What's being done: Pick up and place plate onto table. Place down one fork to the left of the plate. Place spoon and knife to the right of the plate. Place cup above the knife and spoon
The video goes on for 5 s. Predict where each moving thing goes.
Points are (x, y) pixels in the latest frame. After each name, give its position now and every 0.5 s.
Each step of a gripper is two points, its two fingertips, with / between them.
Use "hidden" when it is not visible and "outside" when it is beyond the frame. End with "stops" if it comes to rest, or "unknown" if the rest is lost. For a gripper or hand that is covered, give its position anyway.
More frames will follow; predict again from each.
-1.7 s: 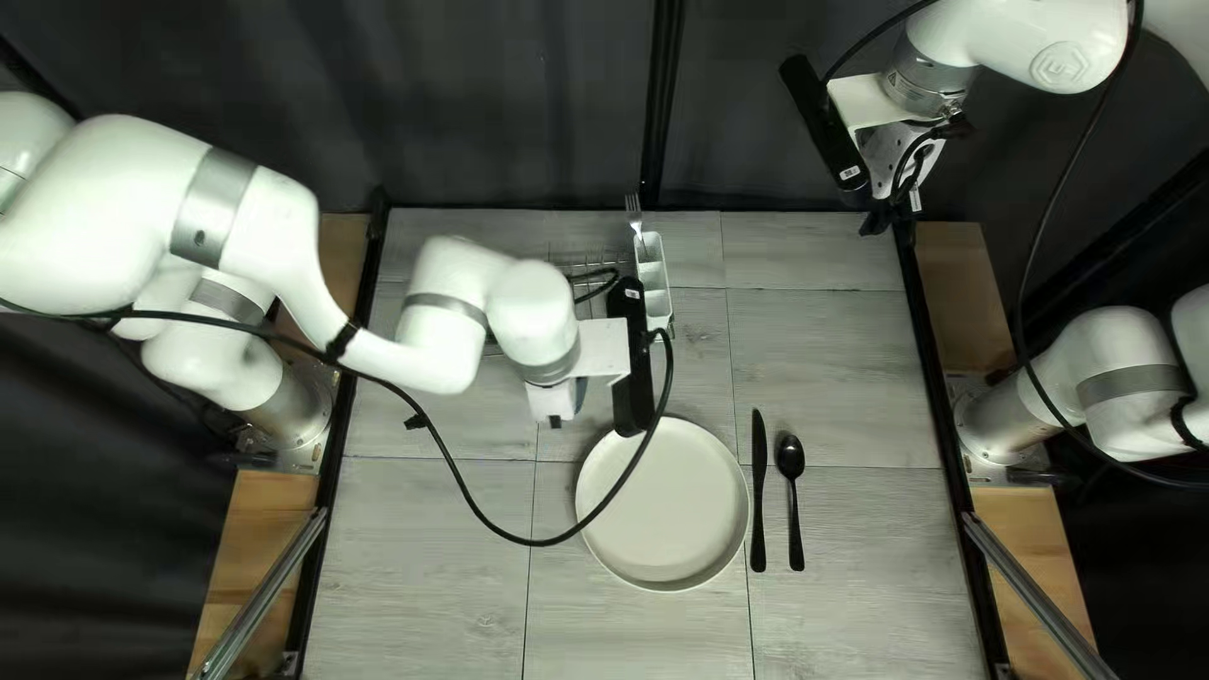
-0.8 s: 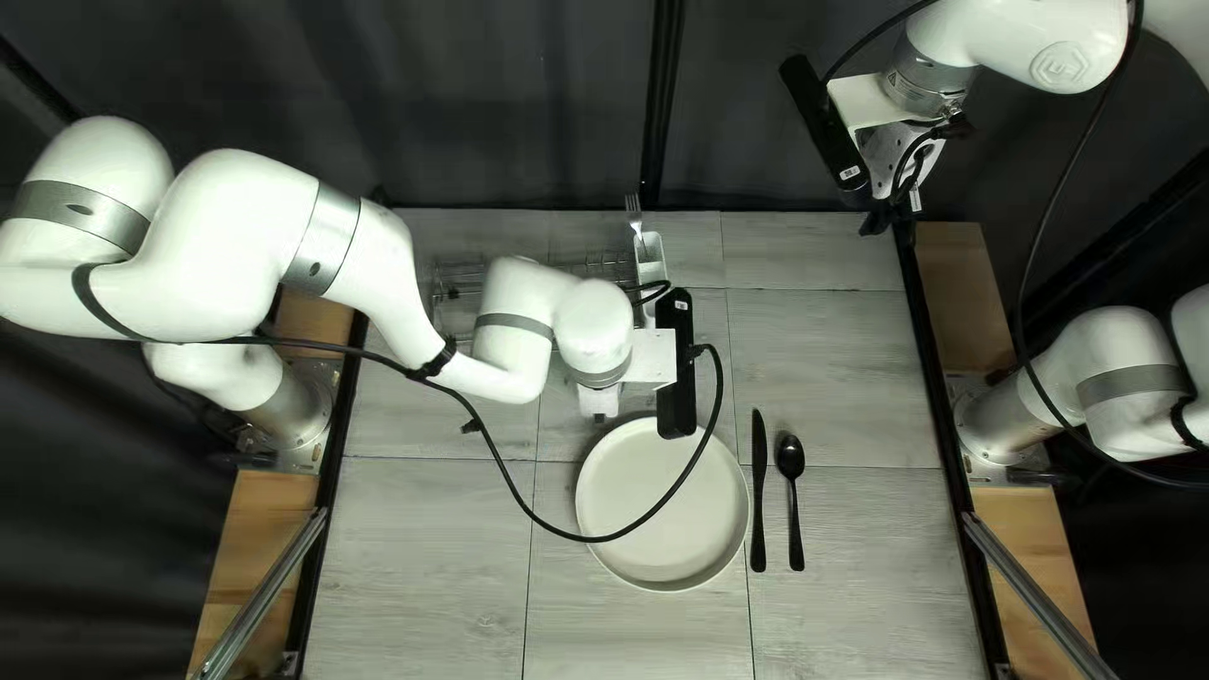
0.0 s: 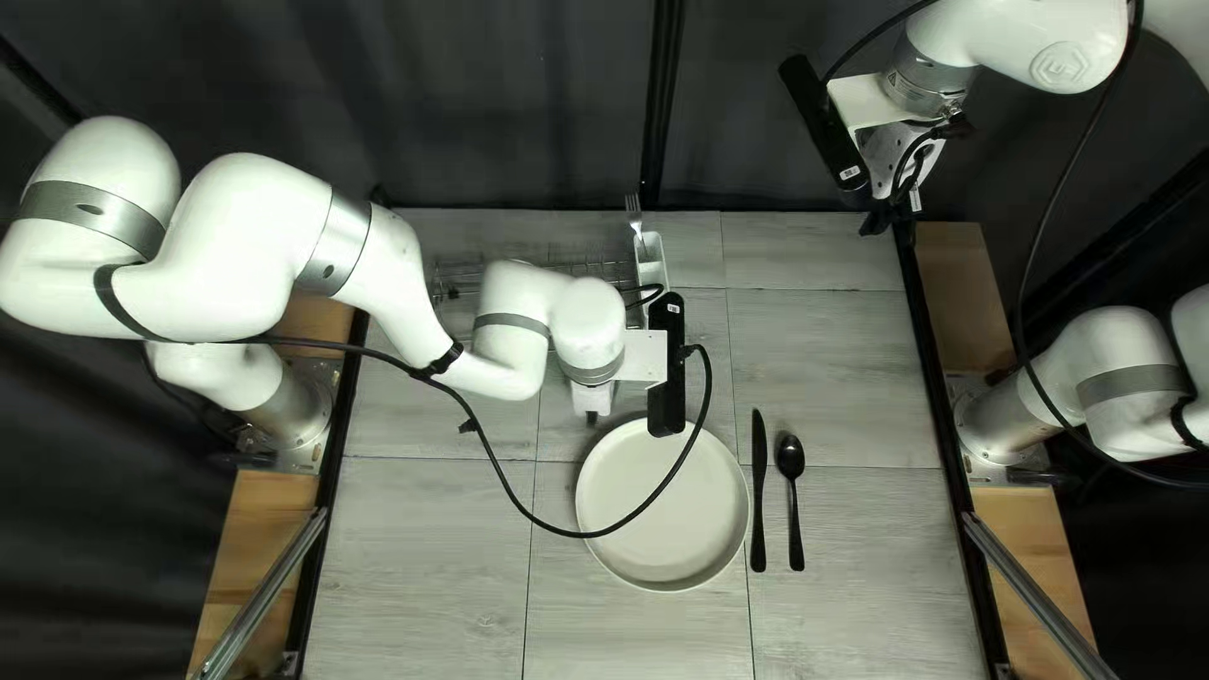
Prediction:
silver fork: (640, 240) (640, 240) (640, 240) (640, 240) (640, 240) (640, 240) (640, 240) (634, 235) (599, 215) (568, 238) (522, 347)
robot's left gripper: (595, 363)/(592, 424) (581, 339)/(578, 401) (559, 224)/(556, 284) (568, 187)/(568, 244) (601, 155)/(604, 204) (627, 166)/(629, 212) (633, 207)/(633, 207) (627, 195)/(627, 195) (585, 156)/(585, 156) (552, 178)/(552, 178) (511, 316)/(511, 316)

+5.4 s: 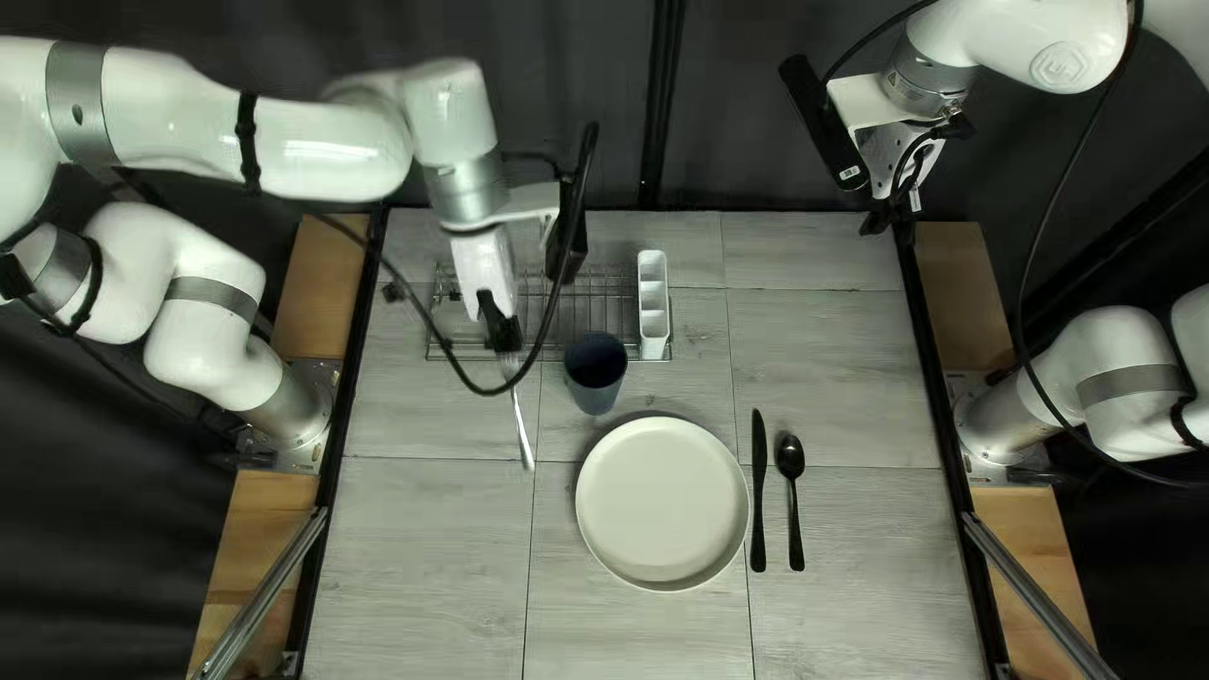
silver fork: (520, 408) (516, 516) (516, 514) (516, 512) (517, 507) (516, 497) (516, 492) (516, 487) stops
robot's left gripper: (509, 348)/(509, 348) (517, 453)/(517, 453) (521, 456)/(521, 456) (518, 459)/(518, 459) (520, 447)/(520, 447) (519, 436)/(519, 436) (519, 431)/(518, 434) (520, 427)/(518, 431) (525, 405)/(515, 437) (523, 360)/(513, 399) (521, 333)/(512, 386)

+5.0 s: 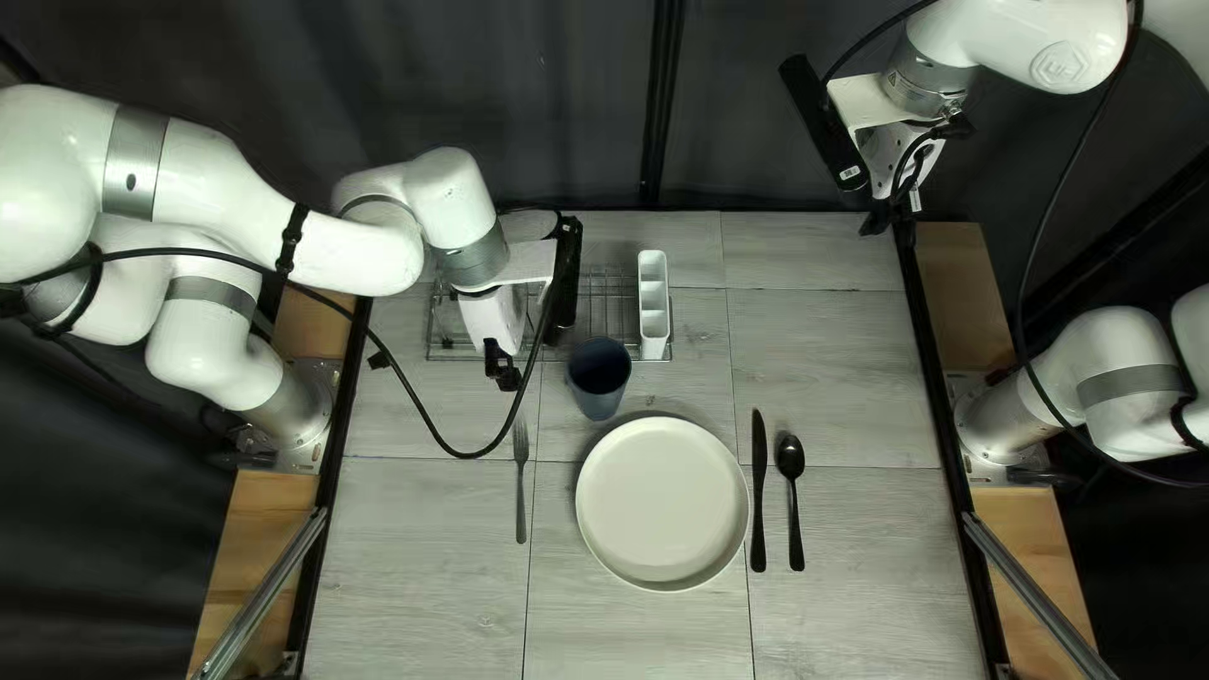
dark blue cup: (599, 378) (599, 378) (599, 378) (599, 378) (599, 378) (599, 378) (599, 378) (598, 377) (611, 370) (688, 349) (732, 341)
robot's left gripper: (521, 333)/(512, 386) (491, 291)/(481, 348) (456, 255)/(436, 314) (394, 229)/(366, 293) stops
robot's right gripper: (870, 226)/(839, 169) (870, 226)/(839, 169) (870, 226)/(839, 169) (870, 226)/(839, 169) (835, 274)/(800, 215) (726, 366)/(687, 308) (670, 405)/(623, 358) (622, 392)/(622, 392) (630, 387)/(630, 387) (720, 360)/(720, 360) (767, 337)/(767, 337)

